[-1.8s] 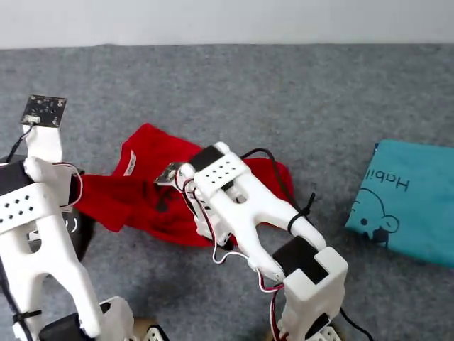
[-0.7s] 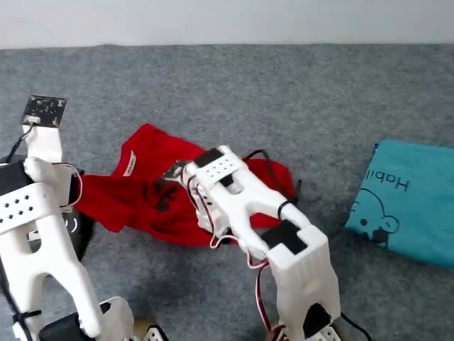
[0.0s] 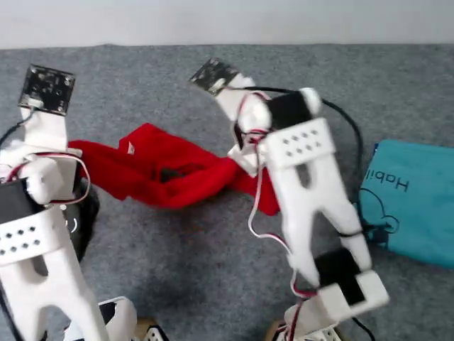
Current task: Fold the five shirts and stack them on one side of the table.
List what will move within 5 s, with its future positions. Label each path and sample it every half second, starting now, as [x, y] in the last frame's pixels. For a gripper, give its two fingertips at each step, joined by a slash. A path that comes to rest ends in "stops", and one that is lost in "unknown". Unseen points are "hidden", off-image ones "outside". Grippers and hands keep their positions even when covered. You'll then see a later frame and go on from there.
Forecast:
red T-shirt: [172, 172] [180, 151] [188, 138] [192, 170] [193, 201] [198, 200] [202, 187] [202, 191] [202, 196] [201, 201] [199, 206]
left gripper: [60, 153]/[67, 153] [32, 119]/[40, 120] [9, 90]/[12, 94] [0, 106]/[0, 113] [43, 126]/[47, 132] [94, 114]/[102, 118] [107, 104]/[114, 108] [109, 132]/[115, 136] [111, 161]/[116, 164] [111, 193]/[116, 197] [108, 233]/[113, 236]
right gripper: [241, 163]/[248, 159] [298, 122]/[307, 117] [354, 95]/[366, 87] [392, 110]/[407, 99] [361, 132]/[373, 123] [316, 116]/[324, 111] [312, 94]/[319, 89] [311, 123]/[318, 119] [311, 152]/[318, 148] [310, 179]/[317, 175] [310, 202]/[316, 199]

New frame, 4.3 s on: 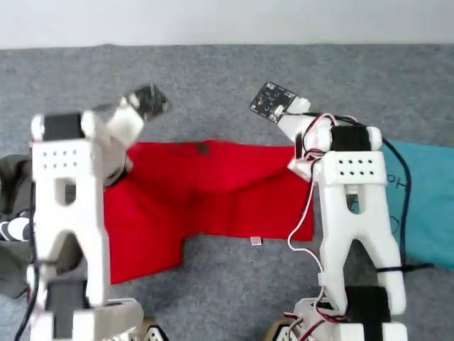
red T-shirt: [202, 199] [200, 204] stops
left gripper: [112, 178]/[117, 181] [109, 217]/[114, 221] [106, 249]/[112, 252] [106, 248]/[111, 251] [105, 247]/[111, 251] [96, 240]/[112, 251] [90, 224]/[108, 233] [101, 202]/[118, 208] [116, 179]/[132, 181] [119, 166]/[130, 167] [118, 155]/[124, 156]
right gripper: [311, 169]/[317, 166] [310, 193]/[316, 190] [309, 212]/[316, 209] [309, 215]/[315, 212] [308, 218]/[314, 215] [307, 213]/[324, 206] [305, 200]/[325, 192] [300, 191]/[319, 183] [294, 183]/[312, 176] [294, 174]/[312, 167] [296, 165]/[313, 158]

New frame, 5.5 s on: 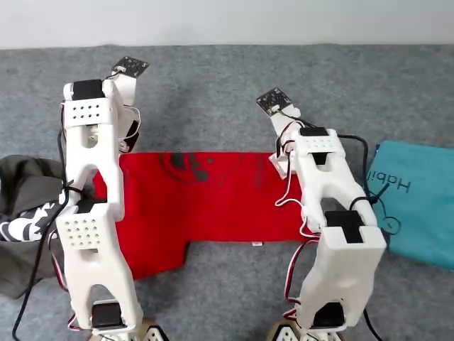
left gripper: [118, 155]/[124, 156] [118, 155]/[124, 156] [110, 147]/[116, 148] [82, 150]/[89, 150] [47, 163]/[52, 162] [26, 174]/[31, 172] [4, 184]/[9, 181] [0, 186]/[4, 183] stops
right gripper: [292, 174]/[299, 171] [296, 158]/[302, 156] [291, 166]/[298, 164] [277, 180]/[284, 178] [239, 195]/[245, 191] [201, 224]/[207, 218] [164, 254]/[169, 245] [150, 258]/[157, 245] [145, 256]/[153, 240] [146, 257]/[154, 240] [136, 276]/[144, 258]

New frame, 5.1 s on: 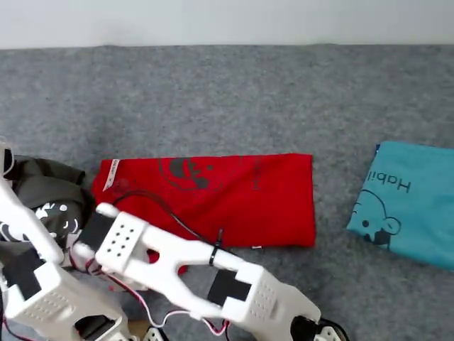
red T-shirt: [199, 209] [199, 208] [199, 208] [202, 202] [206, 197] [206, 197] [202, 202] stops
left gripper: [0, 185]/[4, 182] [0, 185]/[4, 182] [0, 185]/[4, 182] [0, 185]/[4, 182] [11, 185]/[16, 182] [18, 185]/[24, 183] [18, 185]/[24, 183] [16, 184]/[22, 182] [14, 183]/[20, 181] [53, 197]/[59, 196] [93, 207]/[100, 207]
right gripper: [133, 281]/[142, 263] [134, 272]/[140, 261] [135, 265]/[139, 258] [147, 234]/[151, 229] [163, 207]/[167, 202] [174, 190]/[182, 182] [160, 196]/[171, 186] [163, 192]/[174, 181] [165, 190]/[174, 180] [175, 185]/[183, 178] [213, 176]/[220, 171]

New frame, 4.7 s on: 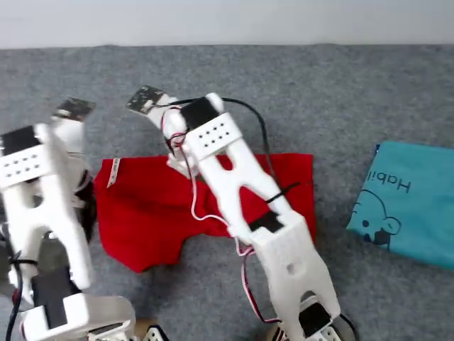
left gripper: [79, 206]/[86, 206] [103, 207]/[109, 208] [109, 207]/[115, 209] [94, 210]/[101, 212] [91, 211]/[97, 213] [107, 205]/[113, 206] [98, 211]/[104, 213] [88, 214]/[94, 216] [89, 213]/[96, 215] [95, 210]/[102, 212] [101, 201]/[108, 203]
right gripper: [188, 176]/[196, 170] [229, 175]/[236, 171] [251, 183]/[257, 181] [256, 200]/[262, 197] [257, 211]/[263, 208] [257, 214]/[263, 210] [258, 217]/[265, 213] [258, 217]/[265, 213] [260, 215]/[267, 211] [264, 212]/[270, 208] [287, 199]/[294, 197]

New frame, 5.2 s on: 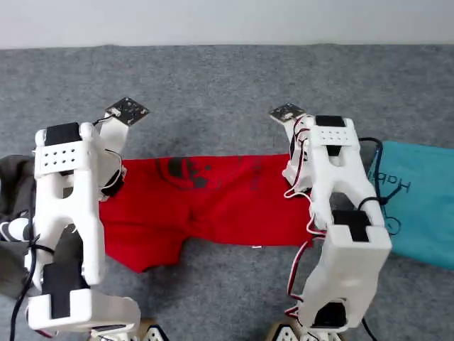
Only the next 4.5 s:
red T-shirt: [199, 205] [199, 204] [199, 204] [199, 204] [199, 204] [200, 204] [200, 203] [203, 198] [208, 193] [209, 193]
left gripper: [104, 195]/[110, 198] [101, 195]/[108, 197] [80, 200]/[87, 201] [38, 224]/[44, 223] [2, 247]/[6, 244] [0, 249]/[3, 246] [0, 249]/[3, 246] [0, 249]/[3, 246] [7, 240]/[11, 237] [11, 234]/[17, 232]
right gripper: [302, 192]/[309, 190] [309, 172]/[316, 171] [301, 168]/[307, 167] [263, 183]/[270, 179] [183, 233]/[192, 221] [149, 261]/[157, 249] [144, 261]/[149, 253] [156, 230]/[160, 225] [171, 200]/[175, 195] [169, 190]/[177, 181]

